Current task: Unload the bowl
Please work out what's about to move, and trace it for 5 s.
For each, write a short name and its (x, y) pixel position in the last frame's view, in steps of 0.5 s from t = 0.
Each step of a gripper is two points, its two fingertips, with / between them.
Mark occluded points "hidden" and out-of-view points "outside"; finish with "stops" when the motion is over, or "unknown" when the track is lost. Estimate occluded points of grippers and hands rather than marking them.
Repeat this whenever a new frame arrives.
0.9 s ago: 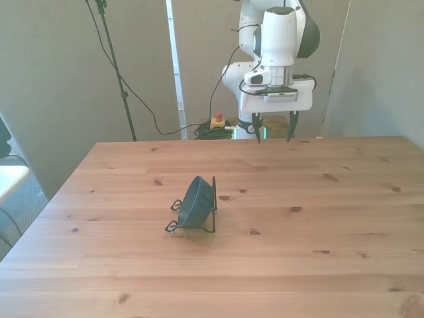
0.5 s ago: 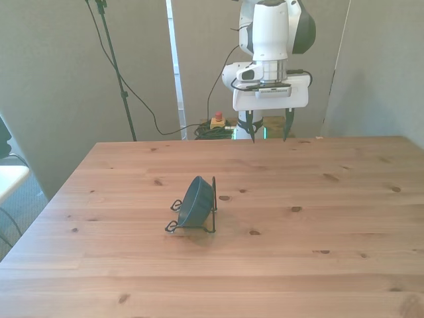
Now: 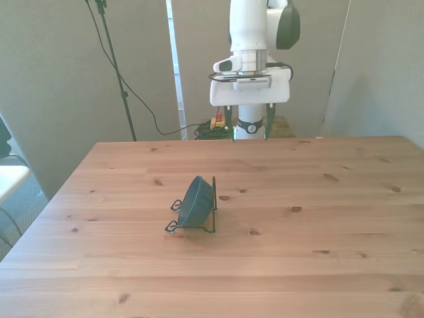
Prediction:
dark teal bowl: (196, 202) (196, 202) (196, 202) (196, 202) (196, 202) (196, 202) (196, 202) (196, 202) (194, 203) (197, 189) (204, 164)
gripper: (229, 139)/(259, 138) (213, 153)/(245, 152) (199, 161)/(232, 158) (180, 168)/(213, 163) (190, 181)/(221, 168) (192, 192)/(220, 177) (195, 192)/(222, 177) (203, 189)/(219, 180) (206, 185)/(211, 183) (206, 174)/(206, 174) (217, 146)/(217, 146)

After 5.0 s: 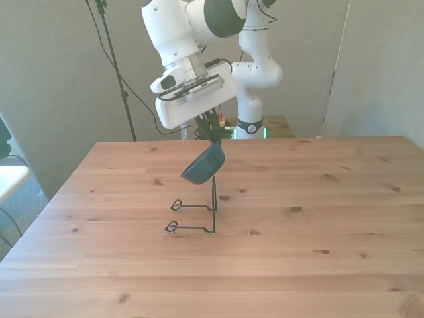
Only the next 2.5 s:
dark teal bowl: (204, 164) (209, 168) (214, 172) (214, 174) stops
gripper: (217, 146)/(217, 146) (232, 150)/(232, 150) (234, 163)/(234, 163) (232, 168)/(233, 167) (223, 168)/(236, 166) (206, 143)/(232, 145)

